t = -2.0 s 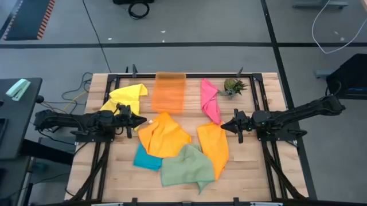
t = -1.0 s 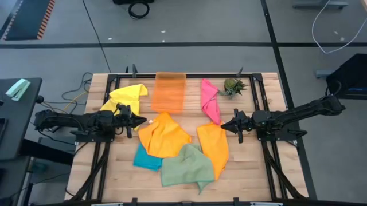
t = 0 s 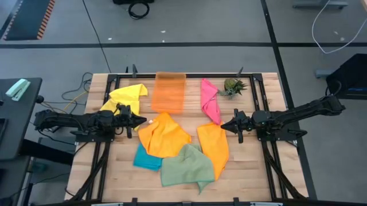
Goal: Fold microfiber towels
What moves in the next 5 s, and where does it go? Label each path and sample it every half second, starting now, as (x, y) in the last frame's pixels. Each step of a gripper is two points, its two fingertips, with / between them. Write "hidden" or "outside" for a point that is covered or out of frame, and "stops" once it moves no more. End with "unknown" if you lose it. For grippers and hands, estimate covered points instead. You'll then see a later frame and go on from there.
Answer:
orange microfiber towel: (213, 149) (213, 149) (213, 149) (213, 149) (213, 149) (213, 149) (203, 146) (190, 141) (191, 137) (196, 138) (198, 140)
orange microfiber towel: (164, 137) (164, 137) (164, 137) (164, 137) (164, 137) (164, 137) (153, 146) (144, 148) (141, 148) stops
green microfiber towel: (188, 168) (188, 168) (188, 168) (188, 168) (188, 168) (188, 168) (182, 172) (176, 174) stops
teal microfiber towel: (148, 157) (148, 157) (148, 157) (148, 157) (148, 157) (148, 157) (139, 166) (131, 169) stops
robot's left gripper: (147, 119)/(147, 120) (147, 118)/(147, 118) (147, 116)/(147, 116) (152, 117)/(152, 117) (159, 124)/(159, 124) (160, 132)/(160, 132) (146, 147)/(146, 147) (141, 140)/(141, 140) (173, 130)/(173, 130) (189, 132)/(189, 134) (192, 122)/(193, 128)
robot's right gripper: (220, 127)/(220, 126) (220, 127)/(220, 126) (220, 123)/(220, 122) (214, 115)/(215, 115) (207, 114)/(209, 113) (210, 137)/(214, 133) (200, 146)/(201, 145) (171, 140)/(171, 140) (195, 131)/(196, 130) (207, 138)/(212, 135) (201, 140)/(201, 140)

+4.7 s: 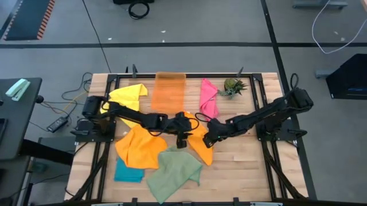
orange microfiber towel: (197, 138) (198, 141) (197, 144) (197, 145) (197, 146) (197, 146) (196, 146) (198, 145) (203, 145) (206, 146) (209, 148)
robot's left gripper: (192, 129)/(193, 133) (190, 124)/(190, 129) (191, 130)/(191, 134) (195, 128)/(195, 133) (190, 126)/(191, 132) (184, 127)/(185, 132) (179, 127)/(180, 131) (177, 119)/(177, 123) (178, 126)/(177, 130) (193, 123)/(191, 127) (202, 113)/(200, 117)
robot's right gripper: (206, 139)/(208, 138) (202, 145)/(202, 145) (206, 159)/(206, 159) (207, 158)/(208, 156) (202, 140)/(204, 136) (199, 131)/(201, 127) (197, 133)/(198, 131) (198, 133)/(198, 133) (218, 140)/(218, 140) (228, 156)/(228, 156) (227, 157)/(227, 157)

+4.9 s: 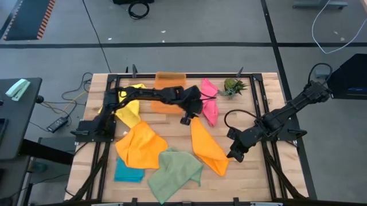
orange microfiber towel: (209, 148) (209, 148) (209, 148) (212, 132) (216, 116) (220, 110) (227, 141) (225, 151) (223, 154) (221, 157) (221, 158)
orange microfiber towel: (141, 148) (141, 148) (141, 148) (141, 148) (141, 148) (141, 148) (141, 148) (141, 148) (136, 147) (128, 146) (124, 145)
green microfiber towel: (174, 173) (174, 173) (174, 173) (174, 173) (174, 173) (174, 173) (174, 173) (174, 173) (167, 166) (156, 153) (153, 148)
robot's left gripper: (199, 114)/(198, 118) (201, 114)/(198, 120) (196, 115)/(194, 119) (193, 119)/(193, 119) (195, 105)/(195, 105) (192, 102)/(192, 103) (204, 153)/(204, 153) (194, 170)/(193, 174) (178, 160)/(178, 165) (154, 144)/(154, 144) (161, 134)/(162, 137)
robot's right gripper: (228, 157)/(228, 157) (228, 157)/(228, 157) (228, 157)/(228, 157) (229, 156)/(229, 156) (242, 128)/(242, 128) (253, 115)/(253, 114) (256, 150)/(256, 150) (259, 165)/(259, 165) (257, 170)/(257, 170) stops

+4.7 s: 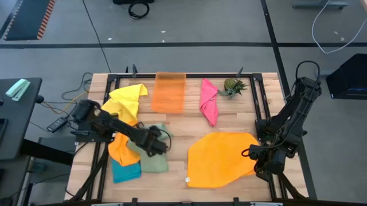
pink microfiber towel: (209, 101) (209, 101) (209, 101) (209, 102) (209, 102) (184, 110) (158, 119) (146, 122) (144, 123) stops
robot's left gripper: (147, 137)/(147, 137) (177, 129)/(179, 135) (209, 113)/(210, 120) (214, 107)/(215, 114) (208, 115)/(209, 118) (202, 118)/(202, 119) (159, 114)/(159, 114) (145, 120)/(146, 121) (143, 124)/(149, 130) (163, 133)/(169, 145) (178, 152)/(180, 165)
robot's right gripper: (256, 170)/(256, 170) (256, 170)/(256, 170) (255, 171)/(255, 171) (255, 172)/(255, 172) (255, 172)/(255, 172) (253, 171)/(253, 171) (251, 170)/(251, 170) (248, 168)/(248, 167) (247, 168)/(247, 168) (246, 168)/(246, 168) (243, 165)/(243, 165)

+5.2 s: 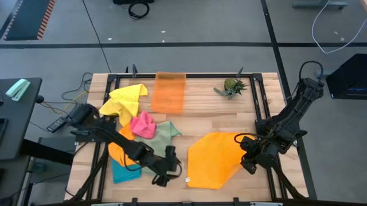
orange microfiber towel: (216, 158) (216, 158) (216, 158) (217, 143) (218, 128) (216, 127) (210, 148) (207, 159) (207, 153) stops
robot's left gripper: (182, 163)/(179, 176) (188, 179)/(182, 187) (192, 181)/(188, 187) (193, 174)/(193, 175) (196, 127)/(196, 127) (192, 114)/(192, 115) (174, 172)/(174, 172) (178, 156)/(178, 157) (178, 137)/(178, 137) (176, 135)/(176, 135) (175, 133)/(178, 137)
robot's right gripper: (242, 163)/(242, 163) (241, 162)/(241, 162) (242, 163)/(243, 163) (246, 166)/(246, 166) (247, 125)/(247, 125) (251, 116)/(251, 116) (239, 181)/(239, 181) (241, 169)/(241, 169) (243, 149)/(243, 148) (242, 143)/(242, 143) (239, 142)/(243, 140)

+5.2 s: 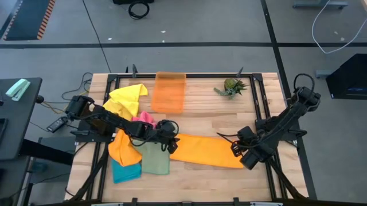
orange microfiber towel: (207, 151) (208, 151) (213, 154) (213, 154) (212, 153) (208, 144) (210, 142) (210, 143) (211, 149) (214, 156) (214, 156)
robot's left gripper: (177, 136)/(180, 140) (179, 147)/(179, 147) (186, 167)/(186, 168) (187, 156)/(187, 156) (181, 162)/(181, 162) (182, 172)/(182, 172) (183, 153)/(183, 153) (179, 150)/(179, 150) (172, 156)/(171, 157) (181, 176)/(180, 177) (190, 175)/(185, 179)
robot's right gripper: (239, 141)/(244, 139) (231, 158)/(231, 158) (236, 136)/(237, 136) (230, 149)/(230, 149) (231, 149)/(231, 149) (221, 122)/(221, 122) (199, 157)/(199, 157) (187, 165)/(187, 165) (206, 184)/(206, 183) (218, 195)/(218, 194) (211, 204)/(211, 197)

